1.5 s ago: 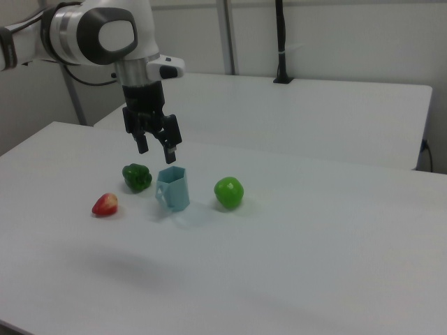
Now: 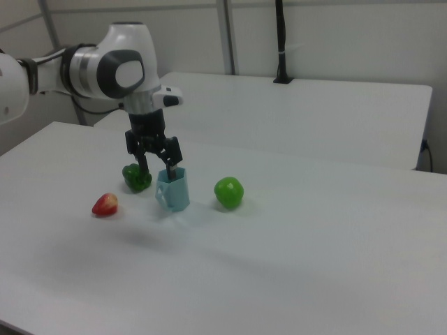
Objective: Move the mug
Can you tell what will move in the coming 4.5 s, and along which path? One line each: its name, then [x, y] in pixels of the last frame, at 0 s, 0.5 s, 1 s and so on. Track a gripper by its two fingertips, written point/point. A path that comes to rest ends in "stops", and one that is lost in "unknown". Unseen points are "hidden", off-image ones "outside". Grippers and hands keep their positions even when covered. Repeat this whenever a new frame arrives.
light blue mug: [172, 189] [172, 189] [172, 189] [172, 189] [175, 187] [167, 194] [154, 209] [140, 227] [138, 230] [138, 230]
gripper: [172, 178]/[146, 171] [169, 193]/[147, 188] [167, 199]/[153, 196] [166, 203]/[155, 200] [164, 203]/[157, 201] [159, 200]/[152, 199] [138, 223]/[132, 221] [122, 245]/[115, 243] [126, 247]/[111, 242] [142, 212]/[117, 203]

